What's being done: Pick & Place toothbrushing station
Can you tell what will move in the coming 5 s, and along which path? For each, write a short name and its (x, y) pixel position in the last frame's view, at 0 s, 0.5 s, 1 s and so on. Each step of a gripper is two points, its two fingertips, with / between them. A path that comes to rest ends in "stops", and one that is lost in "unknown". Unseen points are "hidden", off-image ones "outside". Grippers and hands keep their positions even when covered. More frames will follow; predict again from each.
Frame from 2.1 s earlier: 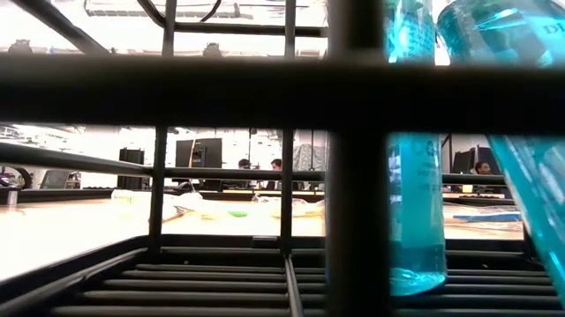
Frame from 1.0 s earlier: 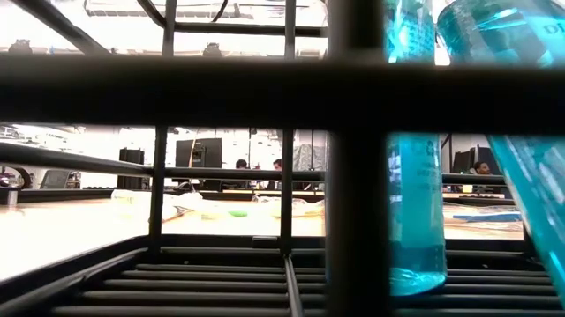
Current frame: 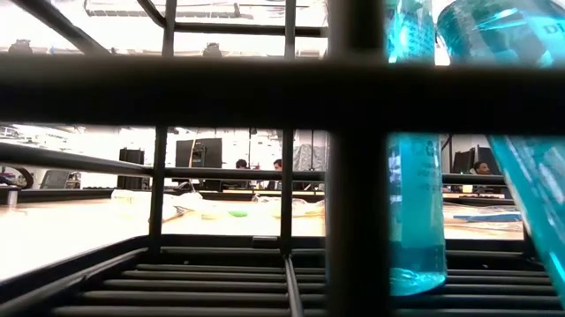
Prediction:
wrapped purple and white toothbrush: hidden hidden hidden hidden hidden (188, 57) (167, 76) (133, 106) (99, 137) stops

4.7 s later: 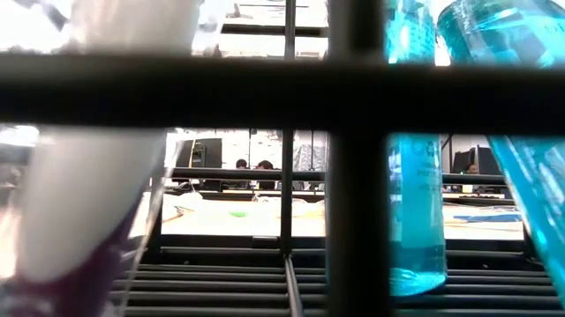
left gripper: outside outside outside outside outside outside outside outside outside (181, 48)/(216, 48) (186, 62)/(225, 60)

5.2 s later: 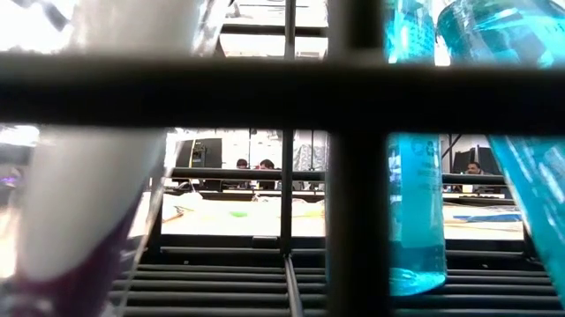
left gripper: (190, 70)/(231, 67) (192, 72)/(235, 69) (198, 71)/(243, 67) (199, 68)/(243, 63) (180, 57)/(220, 53) (178, 57)/(218, 52) (183, 56)/(224, 51) (189, 55)/(231, 49) (205, 56)/(245, 49) (223, 57)/(261, 50) (232, 60)/(268, 53)

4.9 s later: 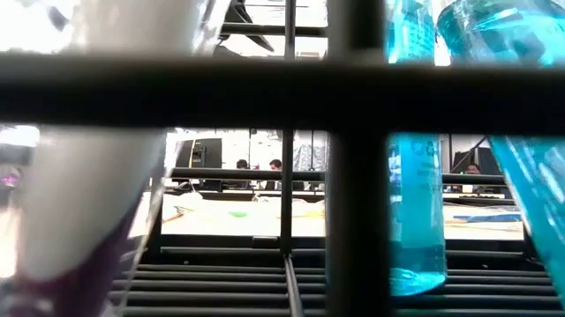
wrapped green and white toothbrush: (219, 210) (219, 210) (219, 210) (219, 210) (219, 210) (218, 210) (216, 210) (206, 208) (196, 207) stops
left gripper: (238, 58)/(274, 51) (205, 69)/(243, 63) (172, 79)/(212, 75) (195, 87)/(238, 81) (173, 124)/(211, 120) (151, 152)/(182, 148) (200, 186)/(228, 184) (194, 198)/(215, 197) (160, 195)/(176, 193) (145, 192)/(162, 190) (144, 192)/(162, 190)
right gripper: outside outside outside outside outside outside outside outside outside (339, 122)/(379, 123) (331, 171)/(368, 173)

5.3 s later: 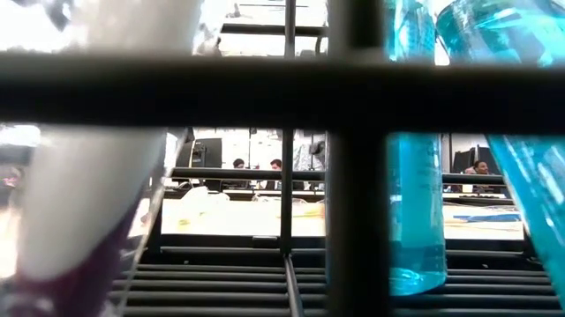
wrapped orange and white toothbrush: (298, 210) (296, 208) (295, 207) (297, 168) hidden hidden hidden hidden hidden hidden hidden
left gripper: (146, 192)/(163, 190) (151, 167)/(181, 165) (157, 142)/(198, 140) (154, 108)/(196, 105) (155, 71)/(198, 67) (193, 41)/(237, 35) (227, 19)/(267, 12) (241, 7)/(278, 1) (247, 7)/(282, 1) outside outside
right gripper: (330, 195)/(364, 198) (332, 198)/(356, 200) (333, 201)/(348, 202) (334, 158)/(344, 158) (343, 85)/(353, 85) outside outside outside outside outside outside

